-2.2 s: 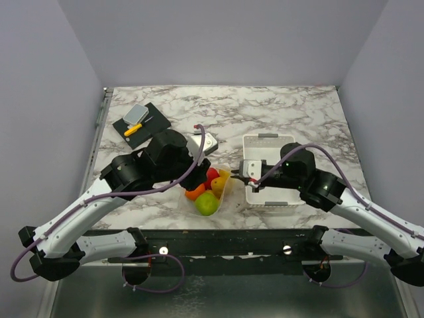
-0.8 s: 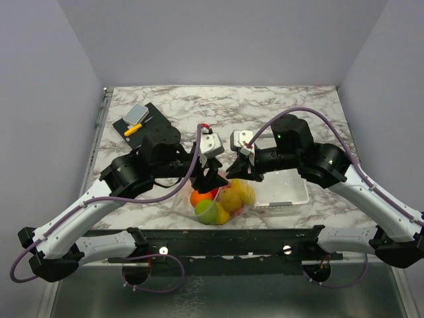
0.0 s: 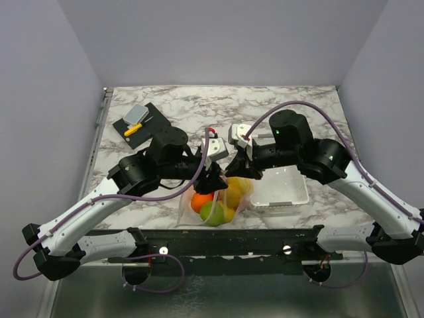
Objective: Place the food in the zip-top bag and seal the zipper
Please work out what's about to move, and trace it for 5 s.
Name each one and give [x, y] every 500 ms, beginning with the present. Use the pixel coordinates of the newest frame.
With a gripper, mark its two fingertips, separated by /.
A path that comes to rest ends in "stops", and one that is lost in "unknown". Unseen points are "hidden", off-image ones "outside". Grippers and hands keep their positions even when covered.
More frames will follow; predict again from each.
clear zip-top bag of fruit: [216, 200] [215, 197] [211, 197] [208, 202] [210, 206] [211, 206] [212, 206] [213, 207] [216, 207] [219, 208] [222, 209]
robot's left gripper: [226, 176]/[229, 186] [222, 176]/[224, 183] [220, 180]/[220, 180] [219, 185]/[219, 185] [219, 190]/[219, 190] [220, 190]/[220, 190] [220, 190]/[220, 190] [220, 190]/[220, 190] [221, 189]/[221, 189] [220, 180]/[222, 189] [222, 172]/[224, 182]
robot's right gripper: [225, 172]/[225, 172] [223, 167]/[223, 166] [223, 167]/[223, 166] [229, 175]/[231, 161] [230, 186]/[231, 168] [225, 185]/[225, 174] [222, 183]/[222, 179] [222, 182]/[222, 180] [223, 181]/[223, 181] [224, 183]/[224, 183] [224, 186]/[224, 186]

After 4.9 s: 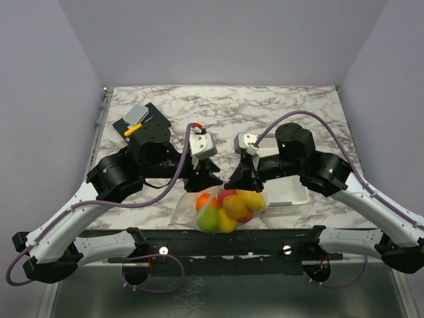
clear zip-top bag of fruit: [222, 209] [221, 208] [220, 208] [223, 204] [228, 199] [233, 191] [240, 178] [247, 165] [256, 153] [262, 147] [265, 144]
robot's left gripper: [221, 172]/[224, 182] [226, 175]/[228, 183] [227, 179]/[228, 185] [228, 182]/[228, 182] [230, 179]/[230, 179] [229, 177]/[229, 177] [227, 175]/[227, 176] [225, 177]/[225, 178] [225, 178]/[225, 178] [225, 177]/[225, 177] [223, 173]/[224, 176]
robot's right gripper: [224, 186]/[224, 186] [223, 186]/[223, 186] [223, 186]/[223, 186] [224, 185]/[224, 185] [228, 178]/[228, 178] [238, 162]/[238, 162] [247, 144]/[247, 144] [258, 127]/[258, 127] [274, 115]/[274, 115] [286, 108]/[286, 108] [287, 108]/[287, 108]

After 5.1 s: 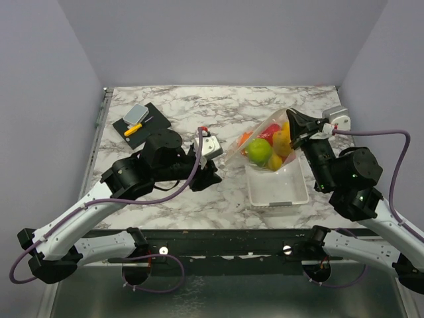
clear zip-top bag of fruit: [266, 143] [266, 147] [253, 162] [235, 175] [235, 175] [235, 172] [228, 166] [217, 146] [198, 131] [190, 128] [195, 140]
robot's left gripper: [219, 172]/[223, 180] [215, 147]/[225, 163] [224, 138]/[233, 156] [231, 144]/[239, 162] [233, 157]/[237, 168] [236, 162]/[236, 162] [232, 154]/[232, 154] [217, 133]/[217, 133] [199, 114]/[199, 114] [203, 125]/[203, 125] [211, 149]/[211, 149]
robot's right gripper: [289, 107]/[289, 107] [283, 114]/[283, 114] [261, 131]/[261, 131] [242, 145]/[242, 145] [237, 147]/[237, 147] [237, 147]/[237, 147] [247, 142]/[255, 134] [262, 138]/[273, 130] [264, 142]/[275, 134] [271, 147]/[283, 139] [268, 148]/[283, 139]

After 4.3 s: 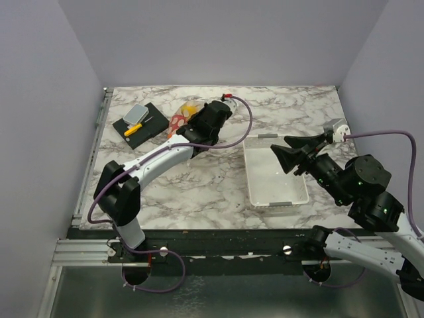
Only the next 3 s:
clear zip-top bag of fruit: [188, 123] [193, 134] [197, 145] [199, 150] [206, 156] [212, 162] [213, 164]
robot's left gripper: [194, 116]/[194, 116] [210, 140]/[210, 140] [213, 156]/[213, 156] [209, 164]/[226, 174] [208, 170]/[229, 181] [208, 167]/[230, 178] [187, 144]/[209, 148]
robot's right gripper: [271, 144]/[283, 136] [270, 148]/[284, 139] [263, 149]/[279, 139] [258, 152]/[276, 142] [256, 153]/[274, 144] [250, 165]/[272, 156] [247, 164]/[269, 157]

